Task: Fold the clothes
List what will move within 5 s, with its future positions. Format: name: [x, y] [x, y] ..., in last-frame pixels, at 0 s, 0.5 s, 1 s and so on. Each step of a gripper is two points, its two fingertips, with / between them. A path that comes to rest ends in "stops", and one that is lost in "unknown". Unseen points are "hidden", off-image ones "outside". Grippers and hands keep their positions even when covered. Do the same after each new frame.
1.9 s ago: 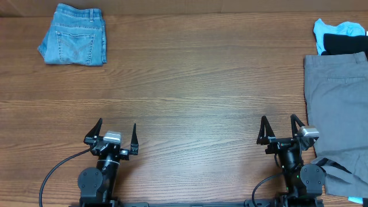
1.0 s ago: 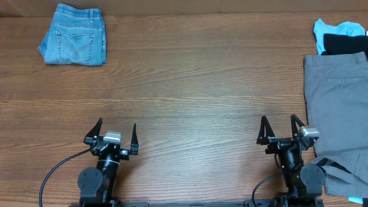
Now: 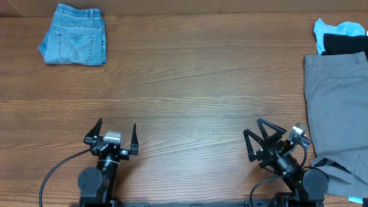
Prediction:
grey shorts: [343, 122] [343, 122] [343, 122] [343, 122] [343, 122] [343, 122] [343, 122] [343, 122] [343, 120] [290, 99] [245, 103]
robot's right gripper: [246, 130]/[259, 120] [250, 130]/[265, 114] [277, 57]/[306, 64] [298, 55]/[325, 64] [302, 61]/[328, 66] [299, 64]/[323, 69] [306, 66]/[319, 68] [314, 66]/[315, 66] [308, 52]/[308, 52] [220, 52]/[221, 52] [140, 94]/[146, 93]

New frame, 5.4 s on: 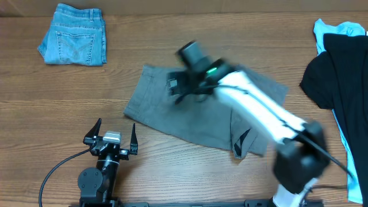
robot's right gripper: [174, 87]/[201, 87] [234, 117]/[263, 125] [231, 132]/[254, 141] [227, 134]/[244, 140] [236, 135]/[244, 138] [248, 136]/[248, 136] [258, 120]/[280, 133] [271, 87]/[294, 104] [269, 83]/[289, 97] [270, 91]/[283, 100] [275, 95]/[275, 95]

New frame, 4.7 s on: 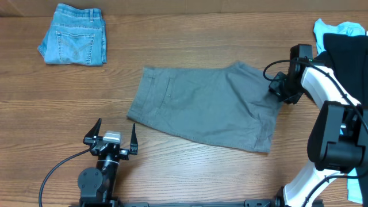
grey shorts: [210, 106] [212, 106] [224, 105] [225, 106] [227, 108] [232, 112] stops
robot's left gripper: [102, 119]/[133, 124] [102, 119]/[133, 124] [102, 119]/[133, 124] [102, 119]/[133, 124] [102, 119]/[133, 124] [102, 119]/[133, 124] [102, 119]/[133, 124] [102, 119]/[133, 124] [109, 117]/[140, 126] [127, 106]/[155, 123] [144, 65]/[167, 71]
robot's right gripper: [273, 93]/[279, 98] [280, 90]/[280, 90] [293, 85]/[293, 85] [296, 86]/[315, 98] [272, 109]/[274, 110] [280, 127]/[281, 127] [293, 115]/[308, 126] [255, 70]/[273, 87] [256, 56]/[273, 73] stops

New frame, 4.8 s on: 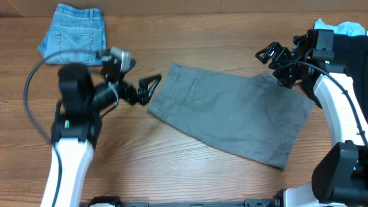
grey shorts: [233, 113] [234, 113] [234, 113] [235, 113] [202, 94] [175, 78] stops
robot's left gripper: [137, 61]/[160, 75] [144, 66]/[169, 69] [157, 89]/[179, 91] [166, 93]/[169, 93] [145, 88]/[146, 88] [106, 95]/[106, 94] [96, 100]/[110, 94] [89, 99]/[112, 88] [91, 98]/[114, 88] [95, 101]/[117, 90] [95, 101]/[117, 90]
robot's right gripper: [257, 55]/[273, 73] [257, 55]/[273, 73] [257, 55]/[273, 73] [257, 55]/[273, 73] [257, 55]/[273, 73] [257, 55]/[273, 73] [257, 55]/[273, 73] [257, 55]/[273, 73] [251, 49]/[269, 62] [213, 73]/[237, 74] [225, 84]/[238, 84]

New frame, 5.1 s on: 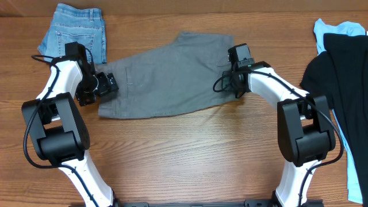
grey shorts: [174, 79] [180, 82] [181, 85] [181, 85] [181, 85] [181, 87] [190, 86] [199, 85] [206, 85] [213, 86] [218, 83]
robot's left gripper: [95, 101]/[117, 90] [95, 101]/[117, 90] [105, 90]/[127, 81] [112, 86]/[133, 80] [115, 85]/[125, 83] [114, 92]/[115, 92] [142, 65]/[142, 65] [193, 69]/[194, 69] [202, 63]/[203, 63] [215, 68]/[216, 68] [230, 72]/[234, 72]
robot's right gripper: [228, 85]/[234, 85] [238, 101]/[238, 101] [226, 101]/[250, 109] [222, 95]/[245, 104] [221, 94]/[244, 103] [217, 88]/[239, 97] [212, 89]/[234, 97] [212, 90]/[234, 97] [229, 84]/[247, 97] [238, 83]/[254, 96] [257, 80]/[269, 96]

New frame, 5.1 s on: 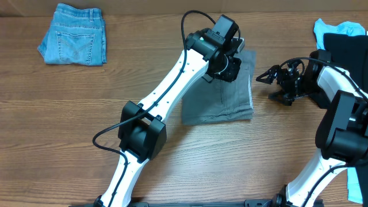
grey shorts: [219, 83] [218, 83] [218, 83] [223, 87] [228, 90] [228, 90] [228, 90] [228, 91] stops
robot's left gripper: [231, 75]/[236, 76] [192, 71]/[199, 71] [192, 81]/[192, 81] [192, 87]/[193, 87] [187, 78]/[187, 78] [219, 101]/[219, 101] [210, 114]/[211, 115] [205, 121]/[205, 121] [173, 91]/[199, 95] [180, 92]/[203, 94] [194, 91]/[209, 91]
robot's right gripper: [257, 80]/[269, 96] [269, 76]/[276, 84] [234, 100]/[234, 100] [243, 117]/[243, 117] [259, 79]/[268, 85] [258, 64]/[258, 64] [251, 72]/[251, 72] [255, 78]/[255, 78] [264, 39]/[282, 56] [262, 42]/[279, 61] [262, 42]/[278, 61]

